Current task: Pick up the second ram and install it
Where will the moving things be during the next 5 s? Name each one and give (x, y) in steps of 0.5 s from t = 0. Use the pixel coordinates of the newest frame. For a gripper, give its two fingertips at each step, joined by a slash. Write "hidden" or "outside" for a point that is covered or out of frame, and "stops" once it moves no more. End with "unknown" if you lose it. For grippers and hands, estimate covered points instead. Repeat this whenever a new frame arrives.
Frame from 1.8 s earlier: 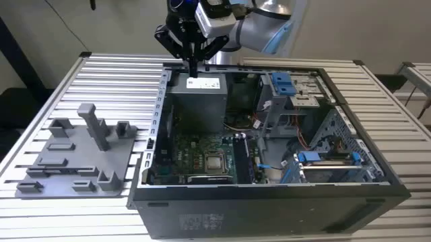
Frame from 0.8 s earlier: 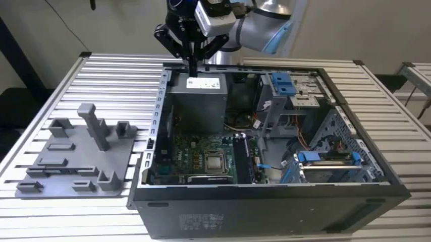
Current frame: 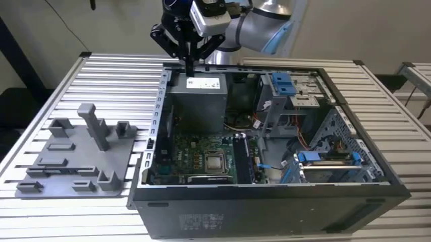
gripper: (190, 75)/(189, 75) (187, 75)/(186, 75) (183, 75)/(183, 75) (180, 75)/(179, 75) (176, 75)/(176, 75) (172, 75)/(172, 75) (169, 75)/(169, 75) (165, 75)/(165, 75) (161, 75)/(161, 75) (157, 75)/(157, 75) (152, 75)/(151, 75)

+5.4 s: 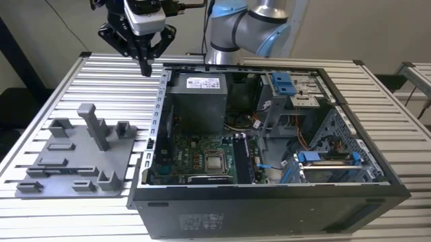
gripper: (148, 75)/(147, 75) (143, 75)/(143, 75) (139, 75)/(139, 75) (134, 75)/(133, 75) (128, 75)/(128, 75) (123, 75)/(122, 75) (118, 75)/(117, 75) (113, 75)/(112, 75) (107, 75)/(107, 75) (102, 75)/(102, 75) (97, 75)/(97, 75)

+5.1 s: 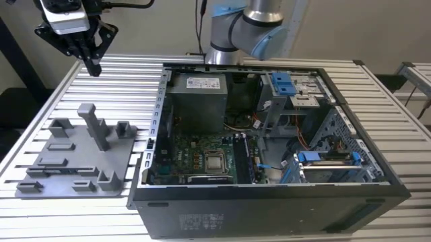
gripper: (96, 75)/(96, 75) (91, 75)/(91, 75) (86, 75)/(85, 75) (79, 75)/(79, 75) (73, 75)/(72, 75) (66, 76)/(66, 76) (60, 77)/(60, 77) (56, 77)/(55, 77) (52, 78)/(52, 78) (52, 78)/(52, 78) (51, 81)/(51, 81)

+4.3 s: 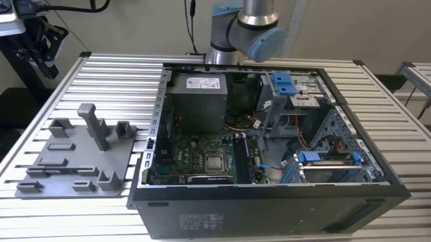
gripper: (52, 78)/(52, 78) (52, 79)/(51, 79) (49, 85)/(49, 85) (46, 92)/(46, 92) (46, 98)/(45, 98) (45, 103)/(45, 103) stops

